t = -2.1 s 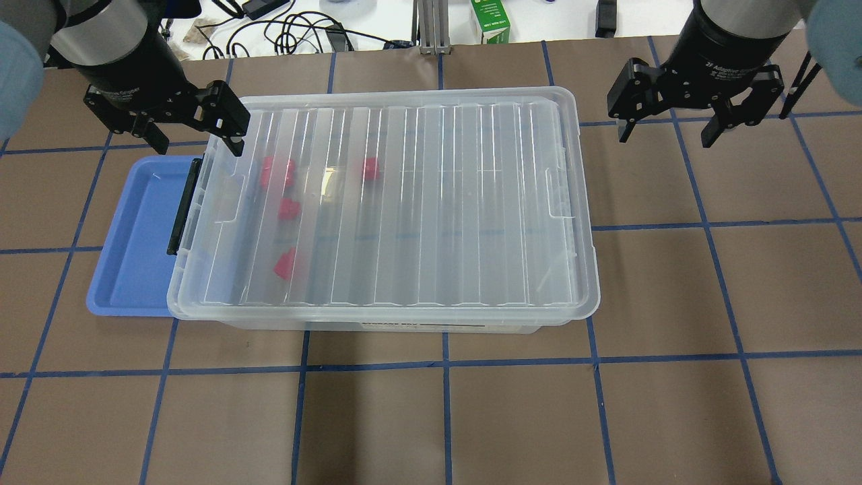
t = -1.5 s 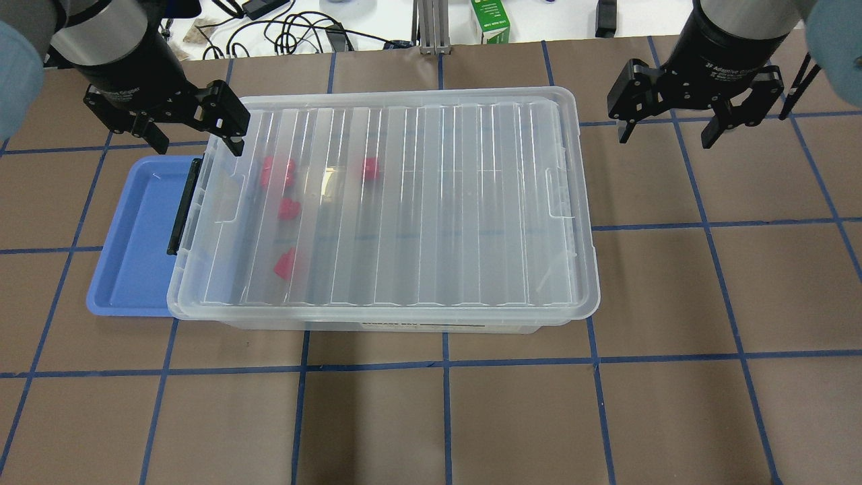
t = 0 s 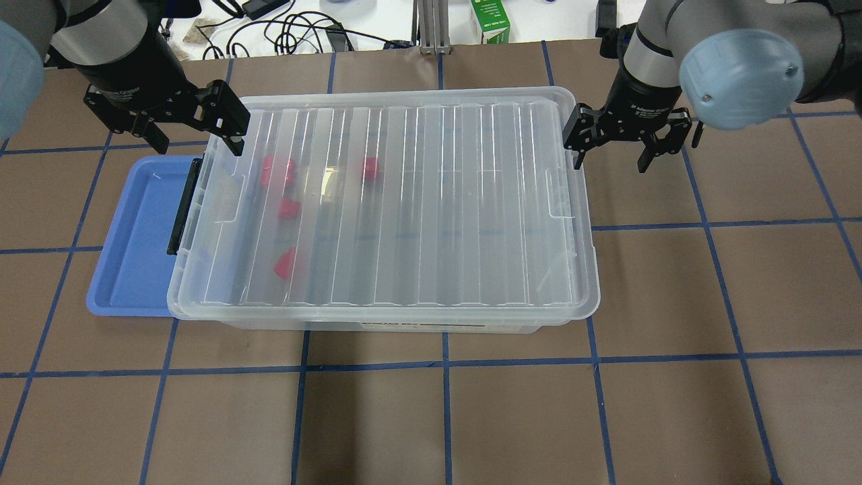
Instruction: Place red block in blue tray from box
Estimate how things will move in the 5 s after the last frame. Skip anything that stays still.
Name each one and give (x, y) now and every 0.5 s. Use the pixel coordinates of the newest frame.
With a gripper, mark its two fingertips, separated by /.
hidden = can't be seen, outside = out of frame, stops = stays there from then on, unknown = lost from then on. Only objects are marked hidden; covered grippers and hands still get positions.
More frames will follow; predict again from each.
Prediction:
clear plastic lid: (391, 202) (391, 202) (392, 202) (398, 201) (409, 200) (423, 200) (441, 199) (462, 199) (471, 199) (489, 199) (505, 199)
robot's right gripper: (579, 164)/(638, 168) (573, 173)/(631, 176) (572, 177)/(628, 179) (577, 173)/(633, 173) (588, 170)/(644, 169) (604, 167)/(660, 166) (616, 165)/(671, 163) (635, 164)/(690, 161) (642, 163)/(697, 160) (658, 163)/(713, 158) (676, 164)/(731, 157)

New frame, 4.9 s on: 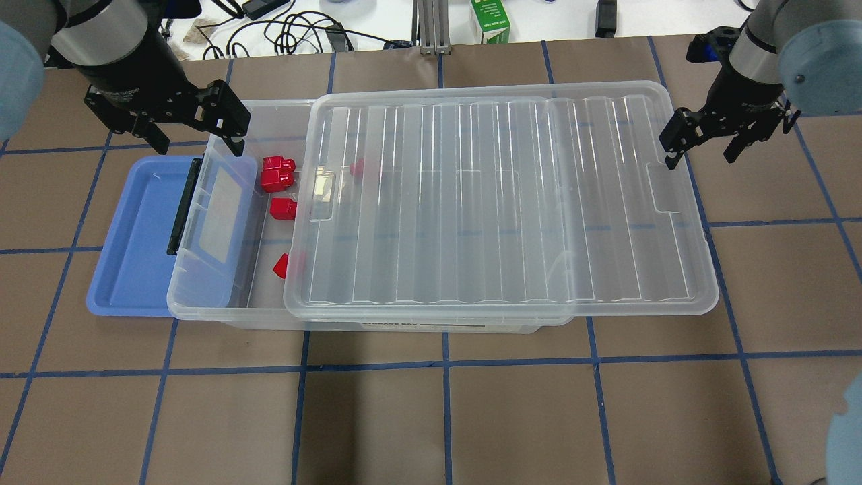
clear plastic lid: (501, 199) (514, 198) (524, 198) stops
robot's left gripper: (169, 151)/(237, 151) (169, 151)/(238, 152) (169, 151)/(238, 152) (169, 151)/(238, 152) (177, 161)/(243, 163) (212, 206)/(268, 213) (236, 237)/(287, 246) (253, 252)/(301, 260) (257, 255)/(304, 261) (258, 260)/(304, 264) (258, 265)/(303, 269)
robot's right gripper: (671, 164)/(726, 158) (685, 163)/(740, 156) (695, 163)/(750, 156) (694, 157)/(750, 151) (696, 140)/(759, 137) (673, 127)/(744, 127) (655, 124)/(727, 125) (644, 133)/(718, 133) (626, 141)/(700, 138) stops

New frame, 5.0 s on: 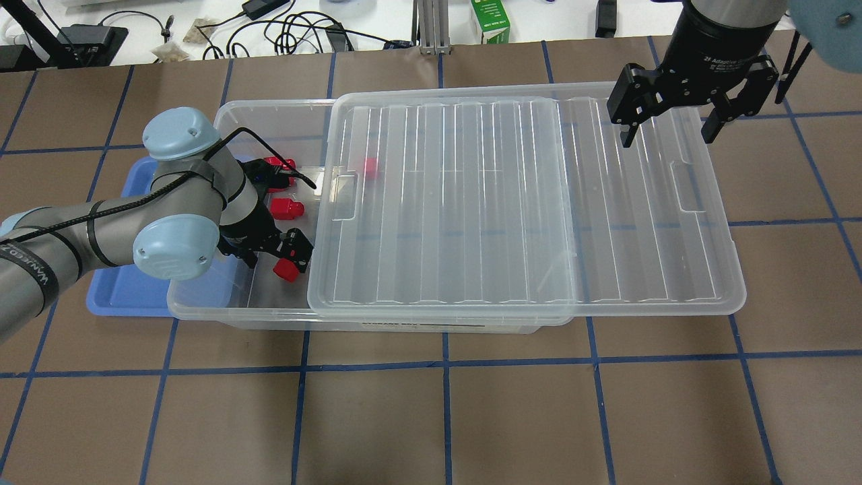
red block: (288, 264) (288, 265) (287, 265) (286, 261) (274, 241) (214, 215) (155, 189) (131, 190) (148, 208) (161, 218) (168, 224)
robot's left gripper: (258, 265)/(303, 269) (262, 270)/(306, 273) (265, 275)/(308, 279) (278, 272)/(297, 274) (272, 253)/(289, 255) (242, 214)/(261, 216) (156, 189)/(175, 191) (118, 205)/(135, 207) (141, 224)/(156, 225) (153, 233)/(167, 234) (152, 233)/(169, 235)

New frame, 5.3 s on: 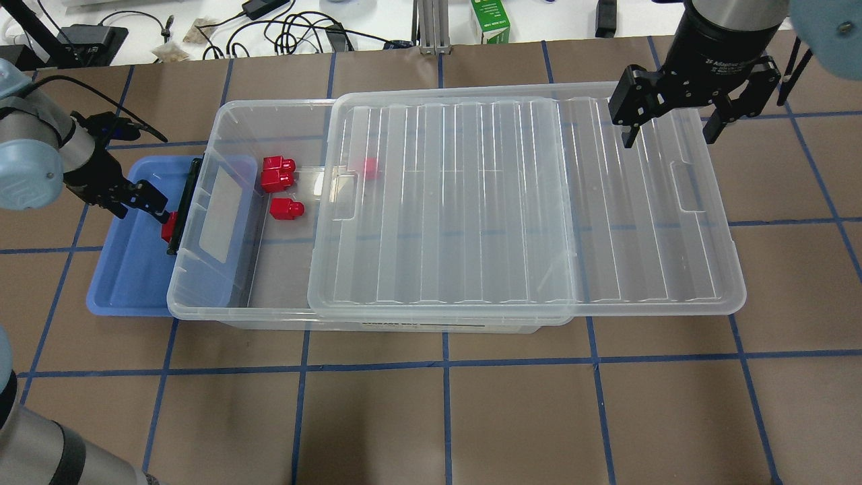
clear plastic lid: (525, 198) (525, 198) (525, 198) (525, 198) (525, 198) (525, 198) (524, 198) (503, 199) (475, 199) (449, 201) (424, 203)
robot's left gripper: (130, 218)/(165, 222) (121, 180)/(170, 183) (188, 155)/(248, 161) (211, 152)/(277, 159) (191, 152)/(259, 158) stops
robot's right gripper: (629, 143)/(703, 139) (637, 140)/(710, 138) (697, 149)/(767, 153) (731, 156)/(798, 157) (735, 170)/(800, 165) (724, 183)/(786, 178) (718, 185)/(779, 181) (699, 182)/(760, 181) (671, 181)/(731, 180) (647, 183)/(706, 180) (619, 188)/(676, 182)

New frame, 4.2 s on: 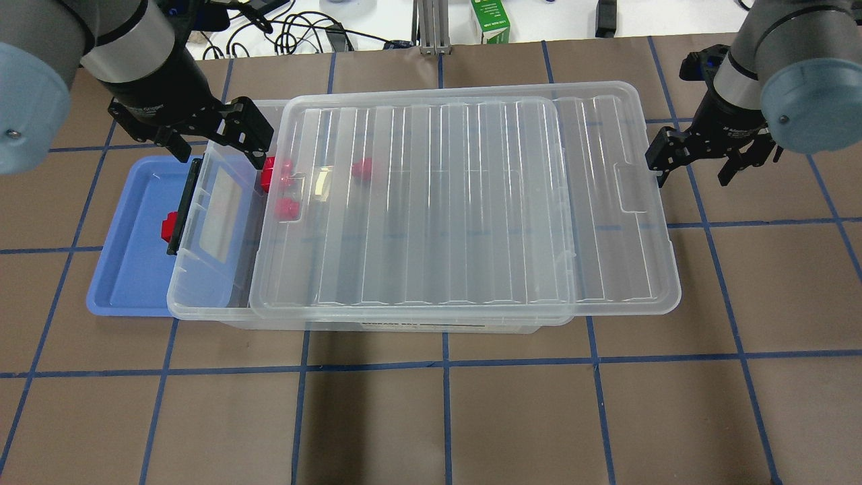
clear plastic lid: (466, 199) (441, 202) (415, 204) (400, 205) stops
robot's right gripper: (661, 182)/(721, 180) (638, 184)/(696, 180) (611, 189)/(669, 184) (598, 192)/(655, 186) (594, 191)/(651, 183) (606, 149)/(668, 142) (616, 119)/(687, 118) (611, 121)/(684, 126) (613, 146)/(688, 151) stops

